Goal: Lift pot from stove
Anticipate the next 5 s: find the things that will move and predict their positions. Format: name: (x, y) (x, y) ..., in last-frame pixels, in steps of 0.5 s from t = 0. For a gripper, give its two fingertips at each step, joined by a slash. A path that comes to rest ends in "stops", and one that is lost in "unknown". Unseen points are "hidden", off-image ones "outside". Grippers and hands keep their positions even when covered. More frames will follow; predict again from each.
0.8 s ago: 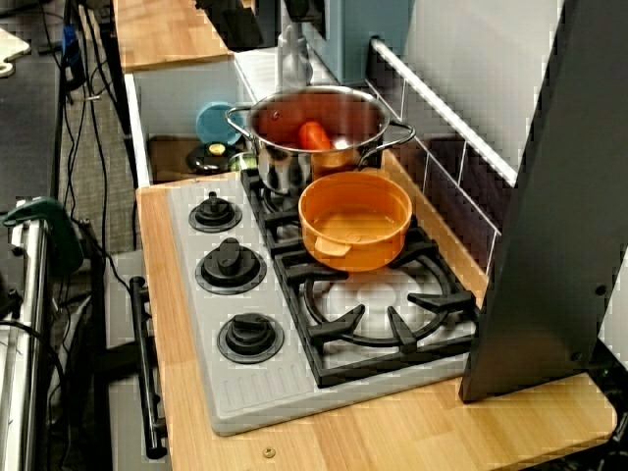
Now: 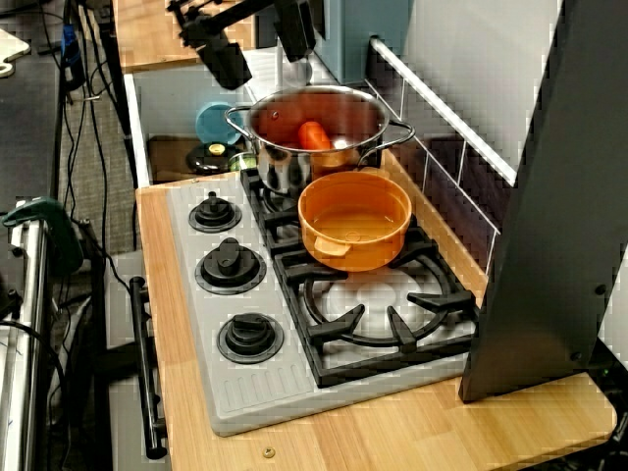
orange pot: (354, 220) (354, 220) (354, 220) (354, 220) (354, 220) (354, 220) (354, 220) (354, 220) (355, 220) (356, 219) (364, 210)
black robot gripper: (234, 86)/(297, 58) (239, 118)/(302, 93) (243, 149)/(306, 128) (249, 171)/(313, 151) (258, 187)/(321, 166) (274, 202)/(336, 186) (280, 212)/(341, 201) (281, 216)/(338, 207) (286, 219)/(335, 211) (294, 220)/(328, 214) (305, 214)/(324, 209)

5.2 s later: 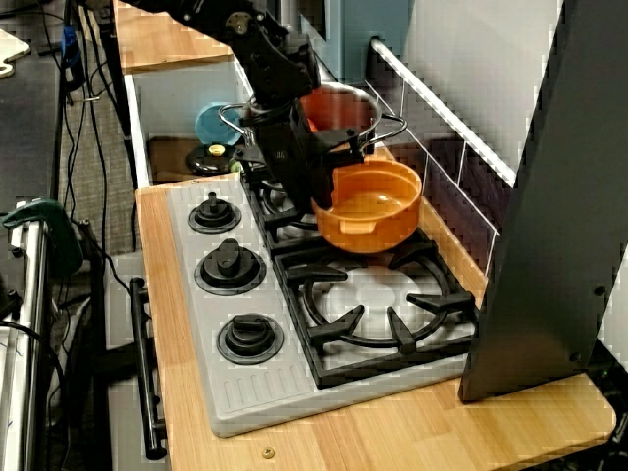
orange pot: (367, 205) (373, 191) (376, 155) (373, 103) (368, 74) (364, 50) (360, 30) (357, 13) (355, 4) (352, 0) (348, 0)
black robot gripper: (307, 211)/(325, 207) (309, 198)/(329, 191) (304, 165)/(327, 157) (299, 116)/(322, 108) (294, 90)/(316, 81) (289, 68)/(311, 59) (284, 48)/(306, 39) (280, 29)/(302, 21) (278, 15)/(299, 7) (276, 6)/(297, 0) outside

